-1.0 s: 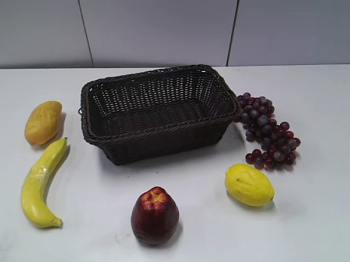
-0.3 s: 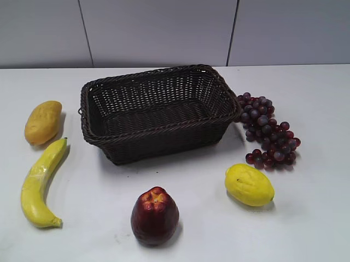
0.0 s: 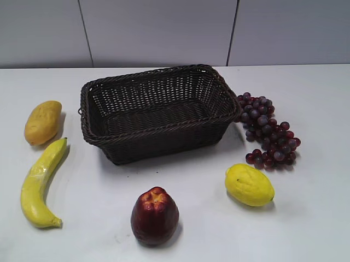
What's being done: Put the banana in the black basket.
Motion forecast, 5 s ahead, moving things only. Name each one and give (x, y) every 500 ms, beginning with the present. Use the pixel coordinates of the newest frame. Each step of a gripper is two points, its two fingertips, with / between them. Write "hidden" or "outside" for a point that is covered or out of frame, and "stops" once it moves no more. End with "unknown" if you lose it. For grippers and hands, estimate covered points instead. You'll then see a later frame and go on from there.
yellow banana: (39, 184) (39, 184) (39, 184) (39, 184) (39, 184) (34, 182) (24, 179) (49, 148) (106, 89) (141, 82) (150, 108)
black robot gripper: outside outside outside outside (47, 181)/(27, 176) (48, 183)/(25, 177) (37, 178)/(15, 172) (60, 149)/(39, 143) (115, 97)/(95, 91) (147, 90)/(129, 85) (138, 87)/(122, 84)

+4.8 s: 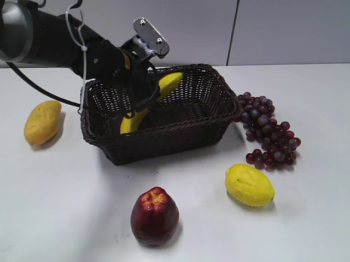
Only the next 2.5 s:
yellow banana: (148, 103) (152, 115) stops
black robot gripper: (153, 108)/(136, 104) (123, 63)/(107, 62) outside outside outside outside

